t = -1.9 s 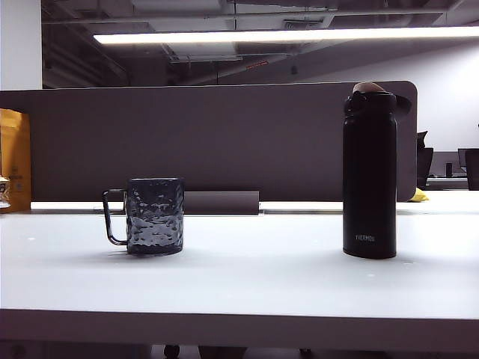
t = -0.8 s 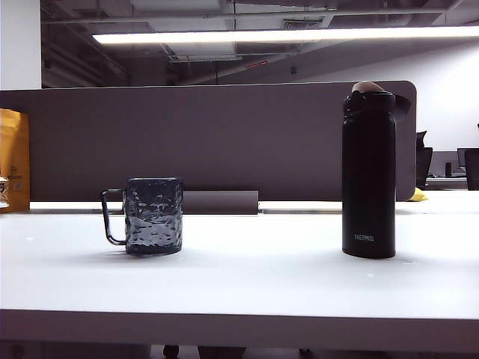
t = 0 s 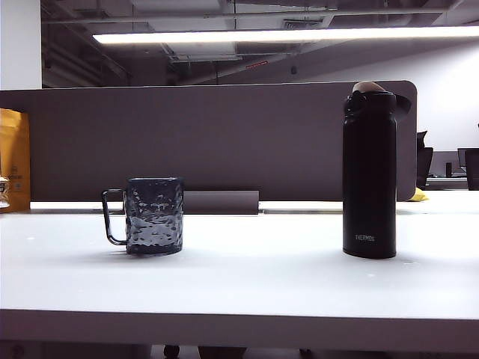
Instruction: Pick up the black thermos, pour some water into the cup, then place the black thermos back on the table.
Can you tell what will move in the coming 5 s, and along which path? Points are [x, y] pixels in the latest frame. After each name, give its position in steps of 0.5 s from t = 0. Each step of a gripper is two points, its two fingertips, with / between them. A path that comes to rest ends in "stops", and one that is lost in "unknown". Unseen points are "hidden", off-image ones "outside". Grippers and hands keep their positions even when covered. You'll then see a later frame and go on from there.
black thermos: [370, 171] [370, 171] [370, 171] [370, 171] [370, 171] [369, 171] [310, 101] [250, 125] [216, 133] [207, 124] [203, 118]
robot's left gripper: outside [107, 44]/[151, 10] [123, 81]/[168, 54] [126, 87]/[171, 62] [125, 88]/[170, 63] [124, 93]/[170, 68] [110, 79]/[158, 67] [78, 161]/[127, 167] [92, 143]/[142, 146] [86, 145]/[135, 152] [86, 145]/[135, 153]
robot's right gripper: outside [393, 40]/[454, 56] [371, 120]/[431, 130] [351, 168]/[408, 173] [334, 165]/[388, 170] [327, 164]/[375, 168] [280, 84]/[311, 83] [217, 148]/[235, 124] [202, 152]/[207, 118] [194, 141]/[191, 106] [189, 134]/[183, 98]

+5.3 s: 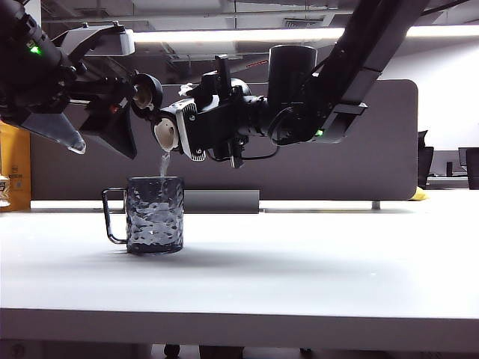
black thermos: [202, 115] [201, 114] [198, 114] [206, 116] [301, 109] [392, 135] [387, 169] [385, 170] stops
robot's left gripper: [85, 147]/[134, 155] [84, 147]/[133, 155] [83, 148]/[133, 157] [83, 147]/[132, 155] [85, 57]/[135, 52] [181, 77]/[228, 63] [211, 92]/[258, 75] [208, 90]/[255, 73] outside outside [46, 40]/[47, 39]
robot's right gripper: [189, 130]/[183, 94] [189, 129]/[182, 94] [185, 129]/[178, 94] [186, 140]/[195, 108] [259, 88]/[293, 86] [358, 134]/[397, 134] [350, 164]/[388, 165] [358, 165]/[414, 167] [425, 29]/[428, 31] outside outside

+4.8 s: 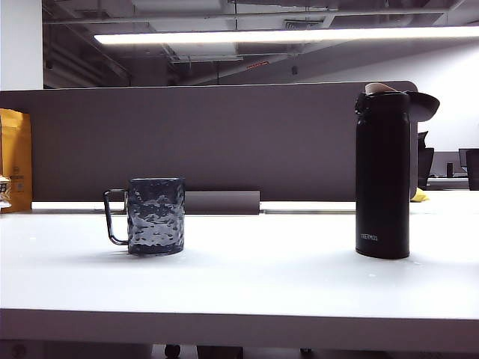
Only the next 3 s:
robot's left gripper: outside [53, 126]/[55, 126] [45, 168]/[47, 167] [45, 170]/[46, 169] [16, 147]/[17, 146] outside outside

